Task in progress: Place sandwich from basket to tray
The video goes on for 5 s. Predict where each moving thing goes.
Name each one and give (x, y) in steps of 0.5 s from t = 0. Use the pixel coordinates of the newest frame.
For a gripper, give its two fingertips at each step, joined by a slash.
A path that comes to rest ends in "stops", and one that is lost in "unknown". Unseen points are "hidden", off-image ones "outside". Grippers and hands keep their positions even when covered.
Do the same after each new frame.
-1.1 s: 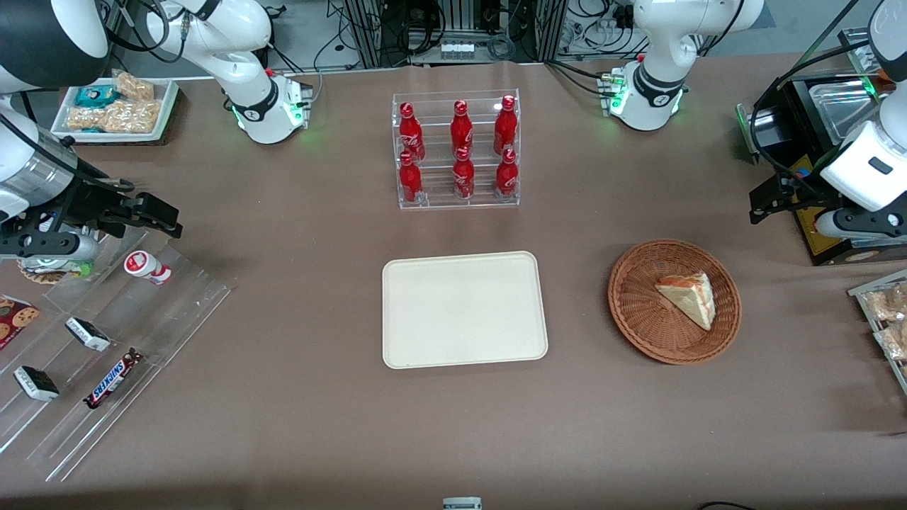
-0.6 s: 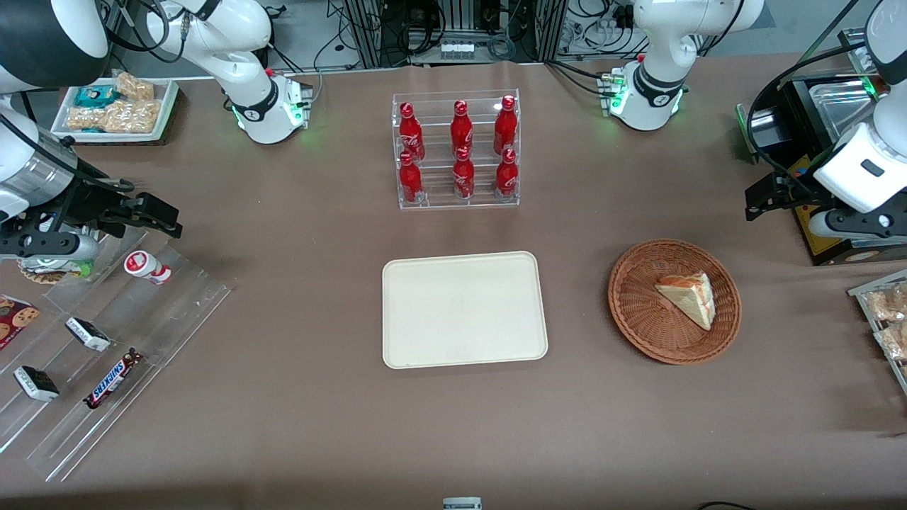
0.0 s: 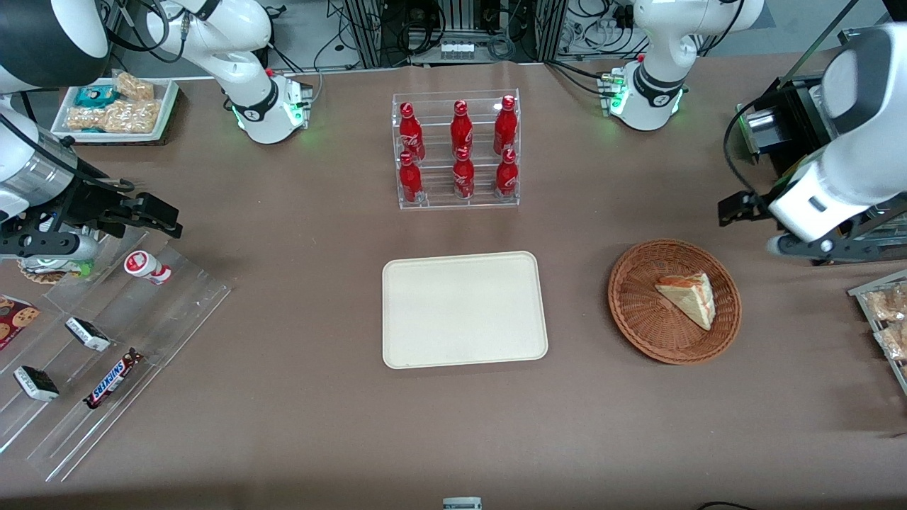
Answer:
triangular sandwich: (690, 297) (690, 297) (690, 297) (686, 299) (661, 306) (616, 313) (500, 318) (459, 311) stops
gripper: (723, 221)/(776, 224) (689, 258)/(732, 256) (686, 288)/(714, 264) (693, 304)/(707, 274) (685, 296)/(689, 286) (613, 304)/(619, 299) (490, 298)/(496, 295) (454, 294)/(460, 292) (445, 298)/(478, 289) (520, 294)/(565, 278) (636, 288)/(685, 278)

